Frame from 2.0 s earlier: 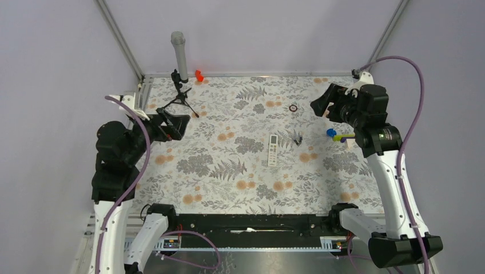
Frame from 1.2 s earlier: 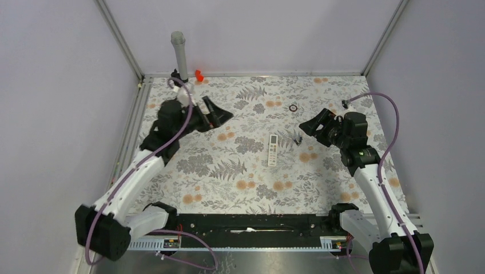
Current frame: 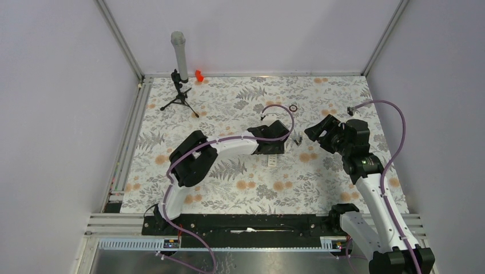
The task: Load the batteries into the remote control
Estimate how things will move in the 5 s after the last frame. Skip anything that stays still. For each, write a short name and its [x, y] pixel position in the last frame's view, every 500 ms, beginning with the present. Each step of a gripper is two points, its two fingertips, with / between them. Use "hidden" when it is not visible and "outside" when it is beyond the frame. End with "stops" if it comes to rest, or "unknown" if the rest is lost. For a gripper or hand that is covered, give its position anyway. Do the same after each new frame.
white remote control: [273, 150] [272, 150] [251, 131] [257, 113] [261, 111] [258, 112] [248, 120] [241, 126] [235, 126] [227, 120] [226, 117]
robot's left gripper: [265, 150]/[279, 149] [270, 147]/[277, 147] [252, 128]/[259, 126] [256, 111]/[260, 108] [262, 108]/[263, 104] [256, 111]/[261, 104] [237, 111]/[250, 108] [235, 118]/[244, 117] [238, 120]/[241, 119] [225, 109]/[227, 108] [224, 105]/[225, 104]
robot's right gripper: [306, 130]/[317, 137] [306, 134]/[317, 142] [291, 138]/[298, 144] [258, 126]/[262, 131] [254, 121]/[255, 124] [247, 125]/[250, 126] [243, 135]/[249, 134] [239, 141]/[246, 138] [233, 143]/[248, 138] [240, 129]/[251, 131] [232, 118]/[238, 123]

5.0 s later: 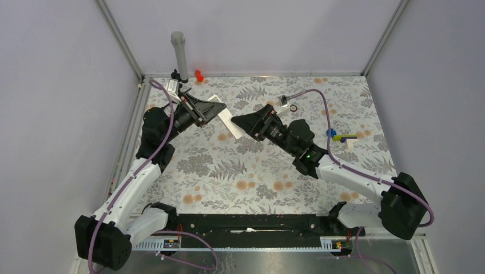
robot's right gripper: [232, 118]/[238, 123] [230, 118]/[232, 121] [228, 122]/[230, 122] [230, 122]/[234, 122] [224, 120]/[227, 120] [225, 116]/[227, 120] [232, 124]/[233, 126] [230, 121]/[232, 125] [231, 123]/[235, 132] [235, 127]/[238, 134] [237, 134]/[237, 135]

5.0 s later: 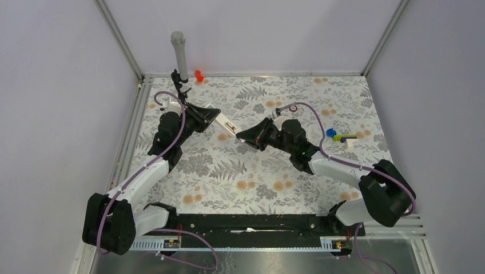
white remote control: [226, 123] [216, 127] [211, 129] [215, 135] [219, 140] [221, 145] [223, 147] [223, 147] [224, 145] [225, 140] [227, 135]
white battery cover: [240, 135] [248, 145] [259, 168] stops
small dark battery: hidden hidden hidden hidden hidden hidden [296, 142] [295, 143] [290, 141] [280, 135] [244, 136]
robot's left gripper: [218, 112]/[219, 110] [208, 118]/[211, 116] [206, 120]/[208, 118] [213, 125]/[216, 125] [221, 129]/[223, 129] [224, 134]/[225, 135] [225, 134]/[226, 136] [225, 135]/[226, 136] [225, 134]/[226, 135] [226, 128]/[227, 128] [226, 123]/[226, 122]
robot's right gripper: [237, 134]/[237, 135] [246, 146]/[246, 146] [257, 165]/[257, 165] [262, 162]/[272, 165] [286, 135]/[294, 135] [289, 139]/[296, 137] [291, 140]/[295, 139] [290, 141]/[296, 140] [292, 142]/[293, 142] [279, 127]/[280, 127] [242, 129]/[243, 129]

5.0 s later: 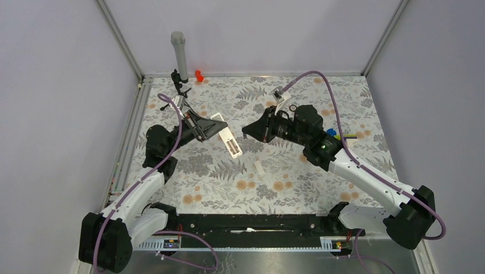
white remote control: [227, 135] [227, 135] [227, 134] [227, 134] [227, 135] [226, 135] [226, 135] [225, 129] [223, 124] stops
small dark battery: [245, 135] [235, 143] [233, 145] [233, 145] [233, 146] [233, 146] [233, 146] [233, 140] hidden hidden hidden
robot's left gripper: [226, 123]/[226, 122] [227, 122]/[227, 122] [227, 122]/[227, 121] [227, 122]/[227, 121] [227, 123]/[227, 122] [227, 123]/[227, 122] [227, 122]/[226, 121] [224, 115]/[224, 114] [224, 111]/[224, 111] stops
robot's right gripper: [243, 129]/[243, 128] [233, 136]/[234, 135] [228, 139]/[229, 139] [228, 140]/[229, 139] [229, 142]/[230, 140] [228, 141]/[229, 139] [227, 138]/[233, 132] [232, 130]/[246, 131] [223, 132]/[231, 140] [221, 128]/[227, 139] [223, 130]/[225, 135]

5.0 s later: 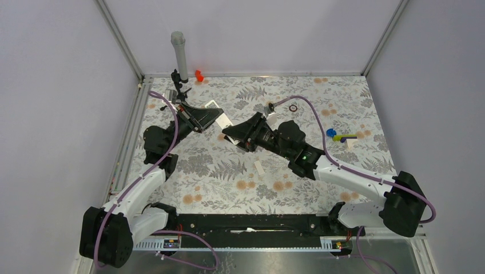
white remote control: [223, 123] [223, 124] [225, 127] [226, 128] [226, 131] [225, 137] [224, 142] stops
small dark battery: hidden hidden [233, 137] [234, 138] [233, 141] [232, 148] [230, 152] stops
small dark battery: hidden hidden hidden hidden hidden [300, 140] [300, 140] [305, 151] [311, 167] hidden hidden
robot's left gripper: [223, 110]/[222, 109] [222, 111]/[222, 111] [224, 114]/[225, 114] [225, 115]/[225, 114] [225, 120]/[227, 120] [224, 127]/[226, 126] [224, 131]/[225, 131] stops
robot's right gripper: [223, 130]/[225, 135] [224, 129]/[230, 140] [232, 134]/[236, 139] [233, 138]/[235, 138] [249, 126]/[262, 129] [294, 130]/[308, 135] [298, 133]/[303, 135] [301, 136]/[301, 136] [300, 145]/[306, 152] [320, 139]/[330, 147] [335, 145]/[344, 154]

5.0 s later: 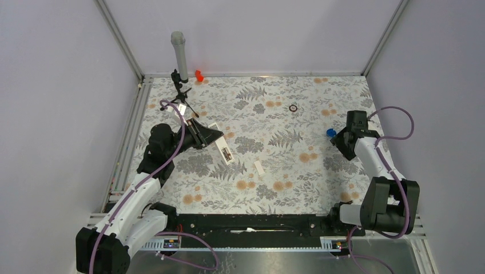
robot's right gripper: [335, 145]/[344, 155] [340, 150]/[355, 166] [350, 174]/[360, 194] [351, 181]/[357, 201] [359, 185]/[363, 204] [359, 189]/[358, 202] [355, 193]/[353, 203] [357, 191]/[355, 204] [359, 191]/[357, 206] [357, 193]/[354, 207] [356, 195]/[354, 204]

